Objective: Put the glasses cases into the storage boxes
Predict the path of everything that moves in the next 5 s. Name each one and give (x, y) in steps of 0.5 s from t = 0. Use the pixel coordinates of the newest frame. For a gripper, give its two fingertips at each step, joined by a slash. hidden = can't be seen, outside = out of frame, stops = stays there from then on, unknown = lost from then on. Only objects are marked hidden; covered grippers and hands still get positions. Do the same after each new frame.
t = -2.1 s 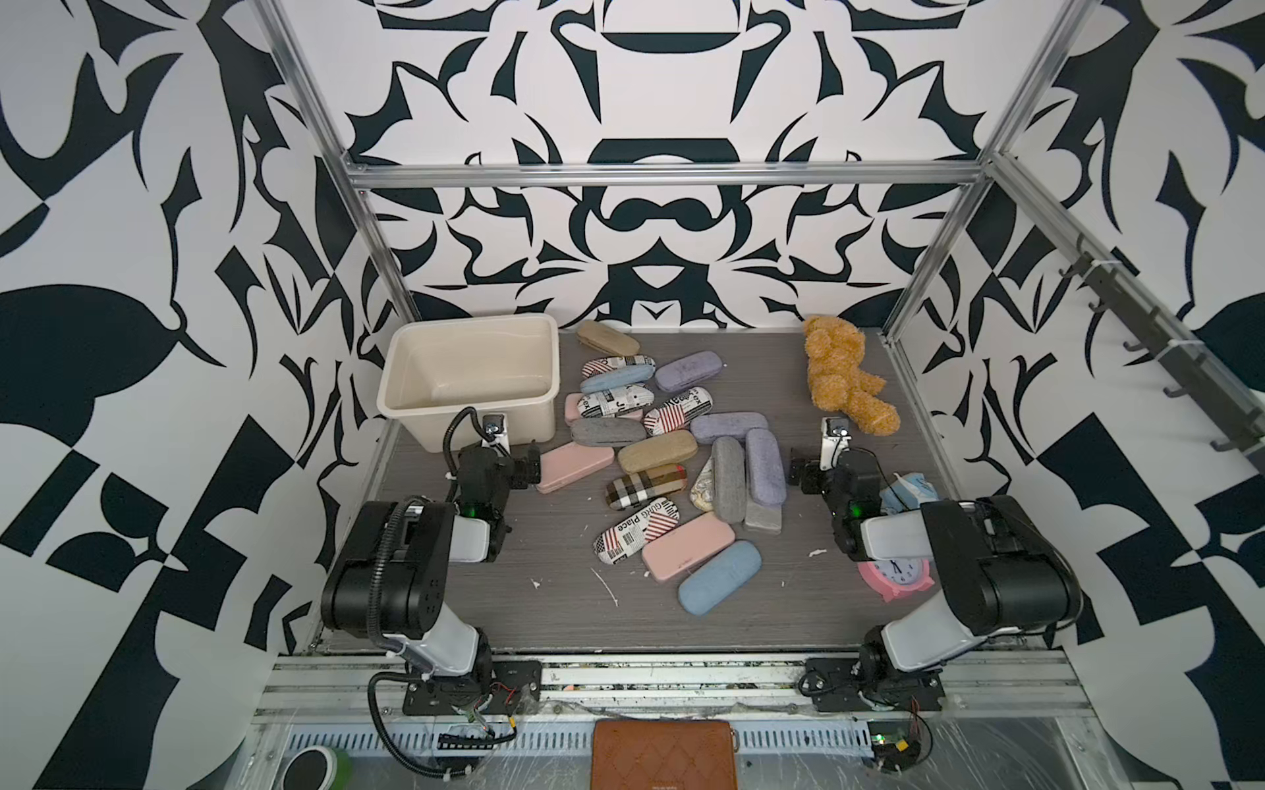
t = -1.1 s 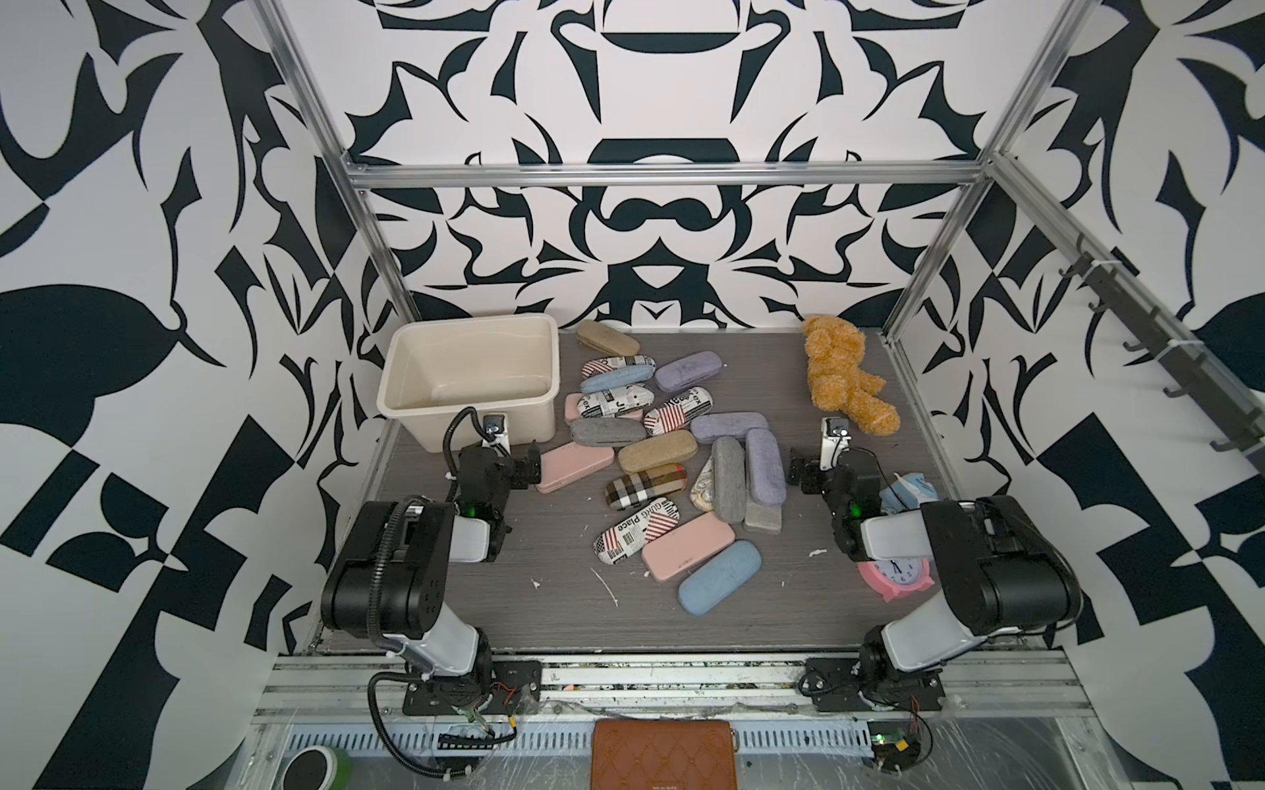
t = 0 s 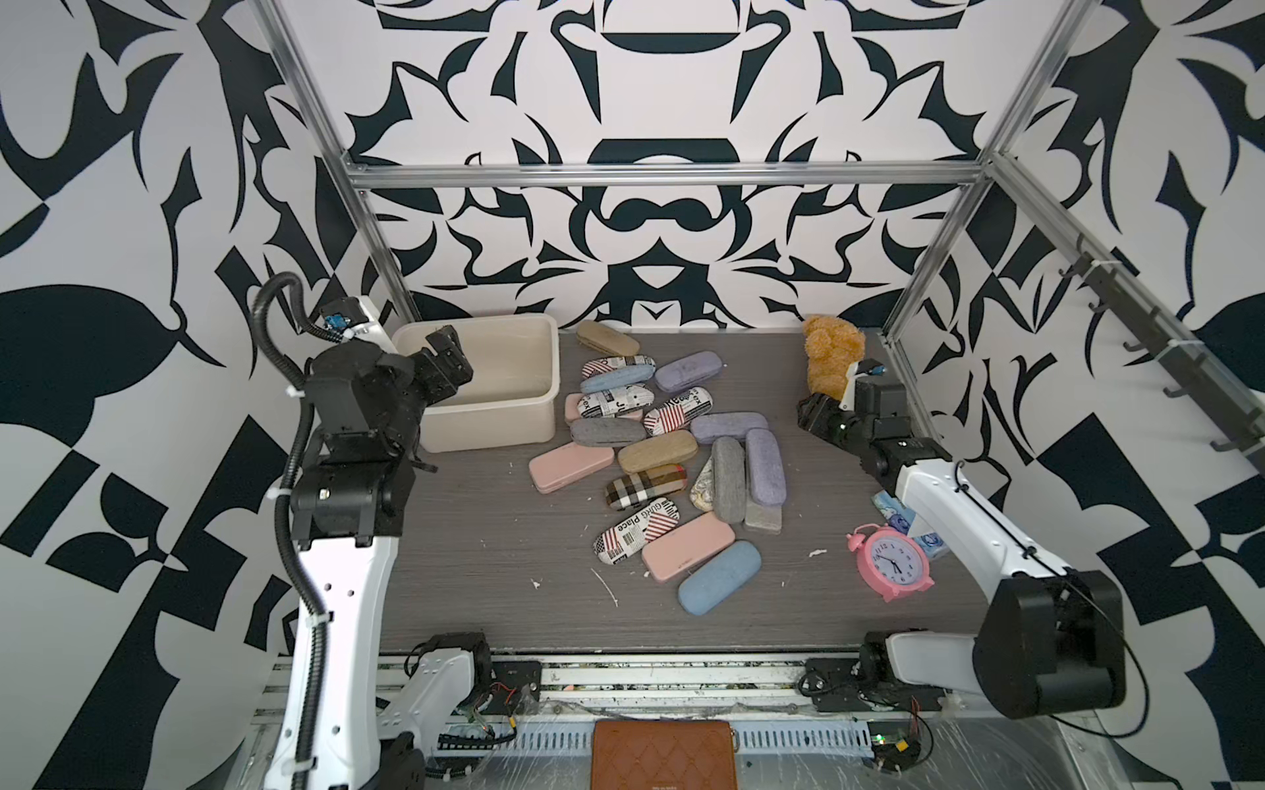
cream plastic storage box: (470, 379) (470, 379) (470, 379) (474, 386) (474, 381) (474, 388) (477, 413) (475, 427) (474, 429) (474, 429) (468, 440)
robot's left gripper: (396, 356)/(452, 331) (456, 452)/(474, 411) (463, 426)/(474, 385) (456, 425)/(461, 412) (411, 382)/(416, 376) (410, 400)/(417, 398) (408, 416)/(418, 413) (365, 390)/(423, 370) (528, 362)/(562, 354) (524, 406)/(554, 404) (526, 441)/(533, 441)
robot's right gripper: (798, 401)/(824, 414) (784, 413)/(814, 427) (776, 417)/(807, 430) (780, 417)/(809, 429) (778, 418)/(807, 429) (774, 420)/(802, 431) (773, 419)/(801, 429) (770, 420)/(800, 431) (767, 425)/(798, 435) (756, 433)/(787, 441) (686, 458)/(711, 449)

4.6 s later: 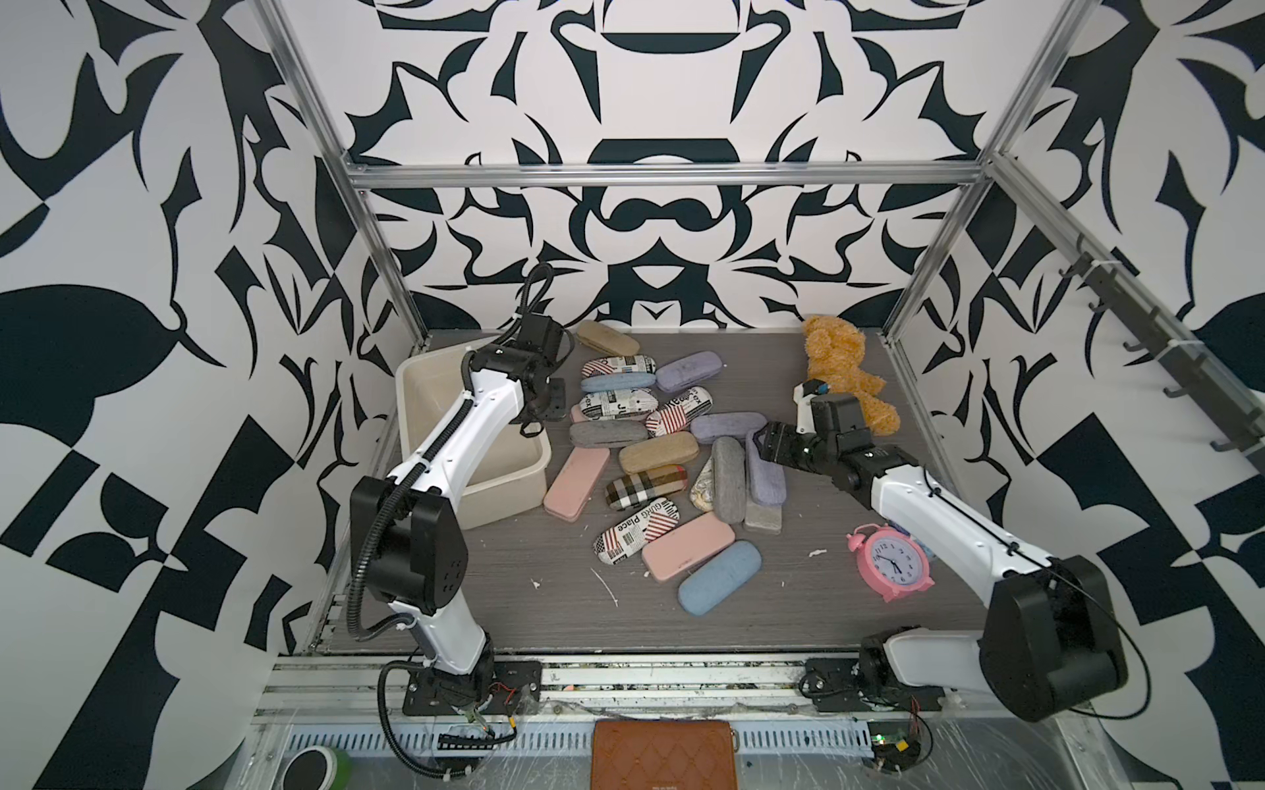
cream plastic storage box: (474, 429) (468, 441) (461, 454) stops
flag and newsprint glasses case: (636, 529) (636, 529) (636, 529) (636, 529) (636, 529) (637, 530) (640, 531) (639, 535) (638, 539) hidden (587, 387)
robot's left gripper: (526, 411)/(551, 410) (525, 449)/(532, 449) (513, 477)/(537, 476) (586, 433)/(610, 442) (616, 526)/(646, 543) (607, 533)/(637, 554) (609, 517)/(644, 538) (619, 551)/(651, 571) (619, 553)/(648, 569) (617, 532)/(647, 549) (555, 429)/(593, 437)
robot's right gripper: (752, 435)/(782, 442) (686, 456)/(712, 447) (690, 455)/(717, 446) (708, 450)/(736, 444) (725, 439)/(763, 435) (720, 442)/(759, 437) (720, 441)/(762, 435) (722, 439)/(765, 434) stops

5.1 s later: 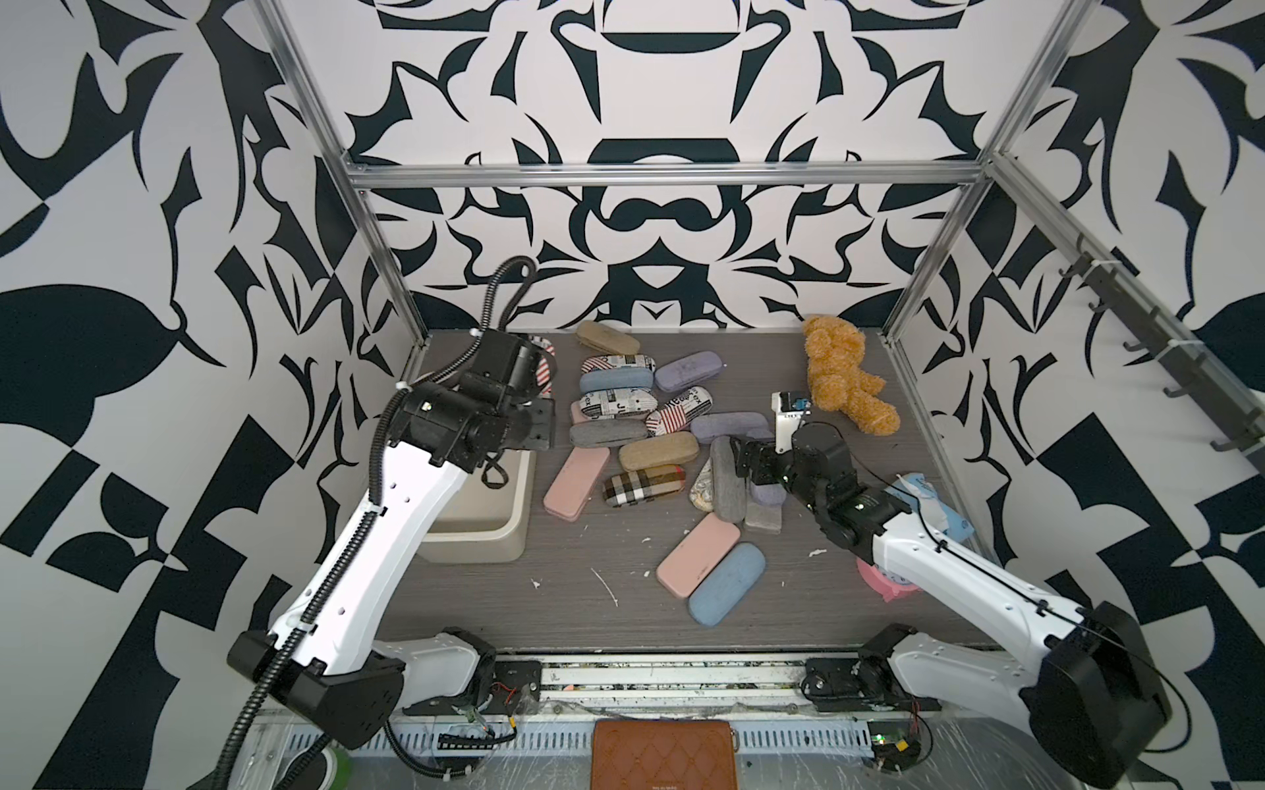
flag and newsprint glasses case: (536, 377) (501, 430) (490, 436) (508, 458) stops
brown plaid glasses case: (644, 484) (644, 484) (644, 484) (644, 484) (644, 484) (644, 484) (647, 488) (650, 502) (652, 506) (648, 506) (567, 461)
robot's left gripper: (512, 421)/(551, 424) (475, 452)/(511, 453) (475, 454)/(507, 454) (485, 462)/(522, 461) (457, 384)/(506, 383) (626, 438)/(665, 459) (619, 468)/(660, 482) (633, 506)/(674, 523) (631, 497)/(673, 512) (635, 507)/(664, 518) (597, 391)/(634, 400)
robot's right gripper: (731, 438)/(772, 434) (728, 439)/(768, 436) (731, 438)/(770, 436) (732, 436)/(771, 435) (732, 435)/(773, 434) (754, 437)/(795, 442) (762, 437)/(805, 447) (763, 437)/(806, 446) (762, 437)/(805, 447) (762, 438)/(801, 446) (754, 440)/(791, 445)

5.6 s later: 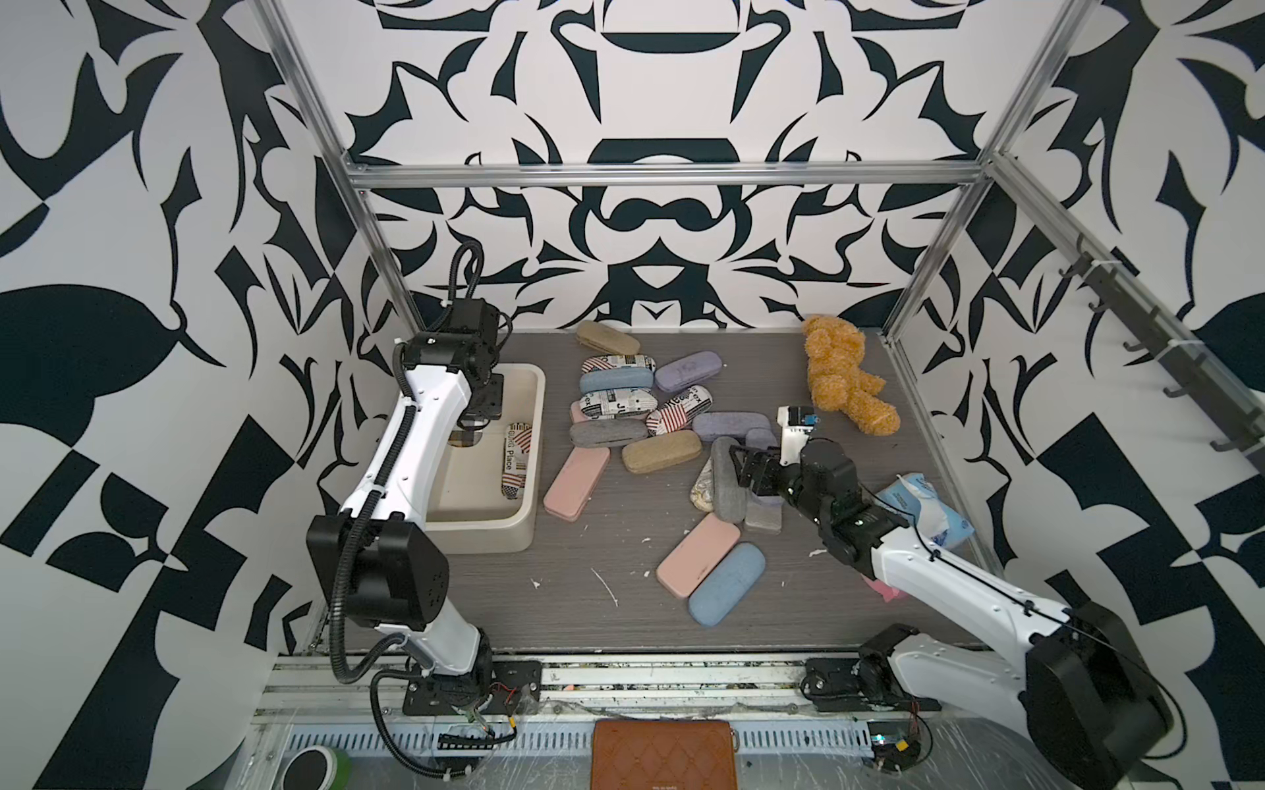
brown plaid glasses case: (470, 407) (487, 427) (485, 451) (476, 456) stops
pink glasses case: (698, 555) (698, 555) (698, 555) (698, 555) (698, 555) (698, 555) (698, 555) (698, 555) (684, 557) (650, 562) (638, 564)
robot's left gripper: (448, 405)/(485, 408) (479, 440)/(511, 442) (480, 440)/(522, 442) (495, 360)/(556, 363) (585, 419)/(619, 418) (648, 467)/(684, 474) (670, 549)/(709, 576) (678, 537)/(717, 561) (669, 543)/(705, 560) (632, 551)/(672, 566) (603, 579)/(651, 599)
robot's right gripper: (732, 449)/(765, 448) (733, 448)/(766, 448) (732, 447)/(767, 447) (733, 447)/(767, 447) (752, 441)/(787, 447) (756, 443)/(791, 450) stops

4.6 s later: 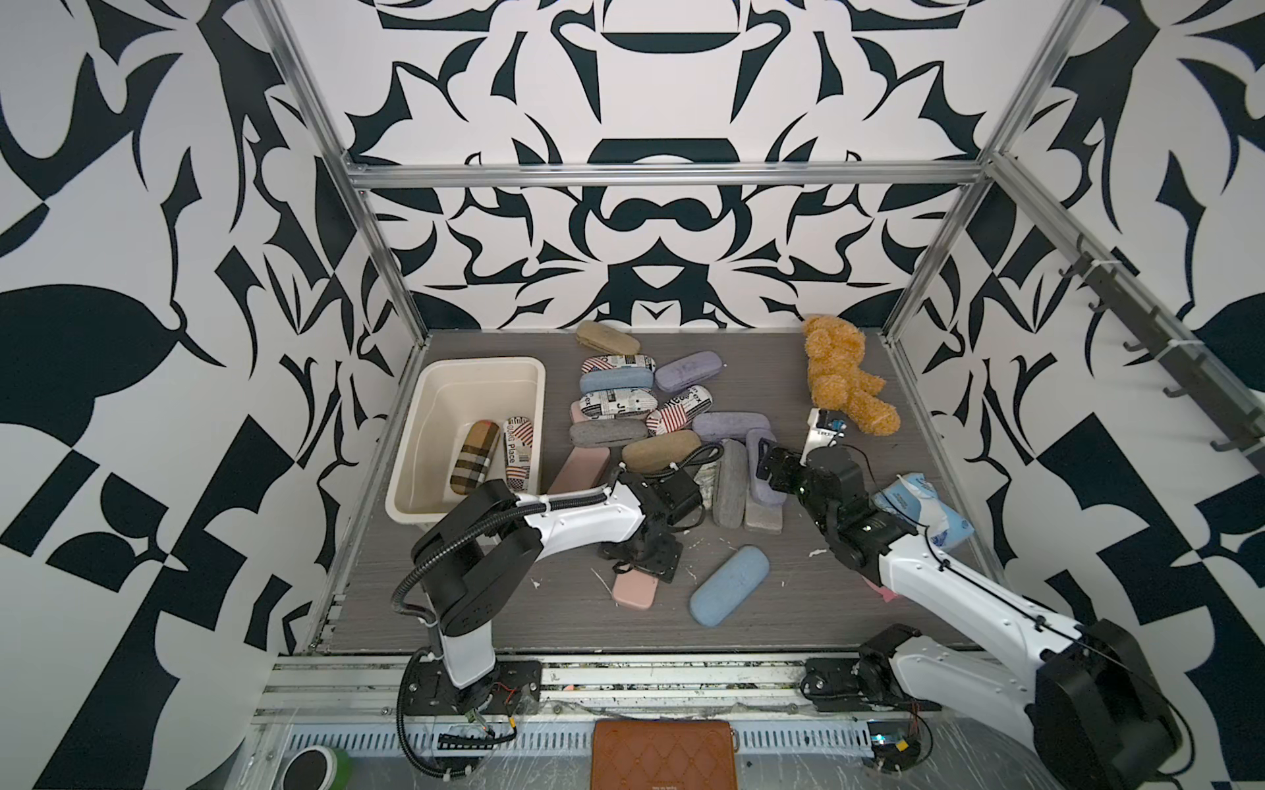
pink glasses case: (642, 563) (636, 565) hidden (607, 391) (567, 402) (518, 417) (514, 424) (510, 431) stops
robot's left gripper: (620, 555)/(663, 572) (603, 584)/(651, 602) (605, 591)/(642, 603) (599, 476)/(641, 487) (458, 430)/(501, 428) (486, 452)/(523, 451) (476, 431)/(524, 430) (593, 419)/(642, 436) (668, 477)/(712, 492) (693, 570)/(738, 600) (689, 590)/(723, 613)
robot's right gripper: (761, 441)/(801, 450) (760, 441)/(800, 450) (760, 442)/(799, 450) (758, 442)/(796, 450) (755, 444)/(793, 451) (755, 444)/(792, 451) (755, 443)/(793, 450) (762, 441)/(799, 450) (777, 443)/(816, 456) (804, 441)/(846, 463) (816, 438)/(855, 463)

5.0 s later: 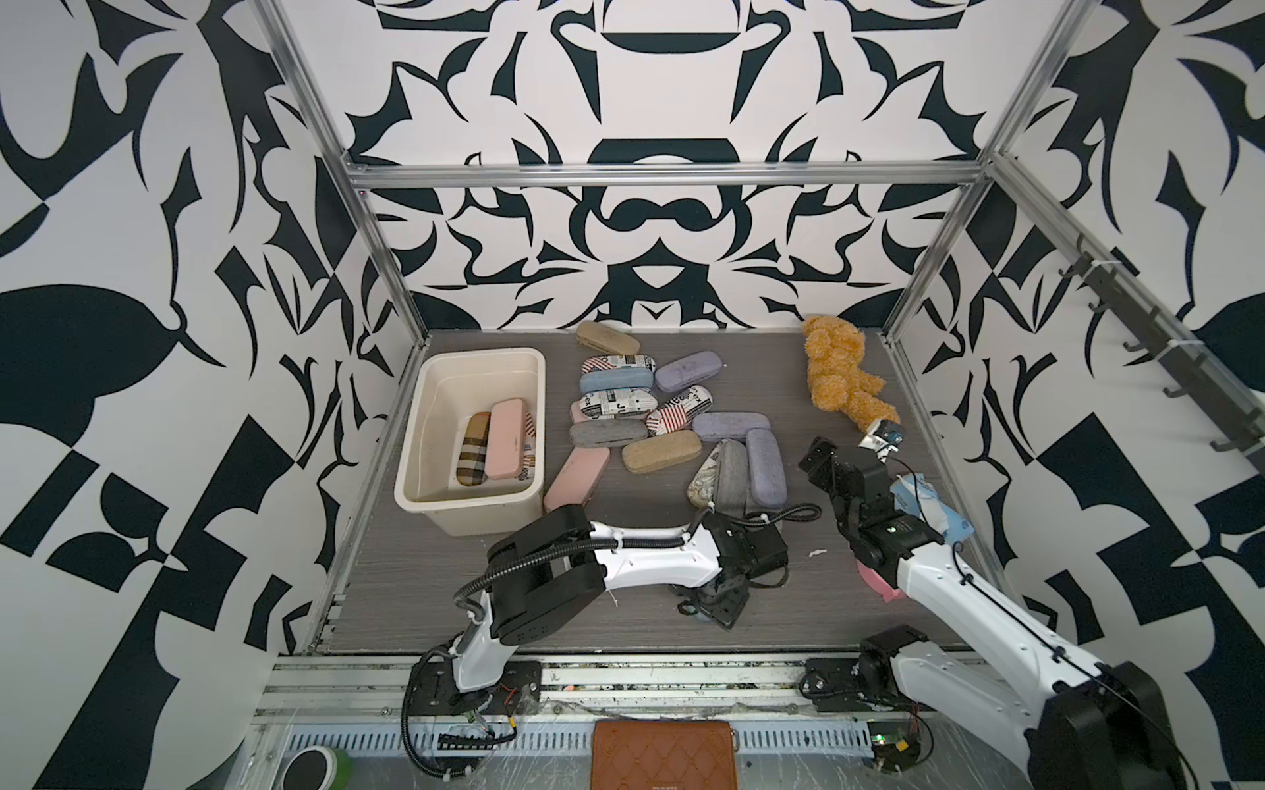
blue glasses case: hidden hidden hidden (569, 389) (499, 406) (466, 420) (460, 425) stops
robot's left gripper: (689, 590)/(723, 613) (683, 581)/(714, 602) (659, 556)/(692, 574) (544, 434)/(581, 437) (461, 442)/(495, 437) (440, 437)/(475, 439) (437, 407)/(483, 410) (575, 426)/(619, 434) (630, 463)/(671, 475) (554, 473)/(601, 482) (560, 472)/(603, 479)
robot's right gripper: (816, 438)/(855, 463) (812, 441)/(849, 464) (797, 439)/(831, 458) (736, 452)/(764, 457) (737, 447)/(766, 451) (741, 444)/(771, 449) (743, 443)/(773, 448) (744, 443)/(774, 448) (757, 445)/(790, 454) stops

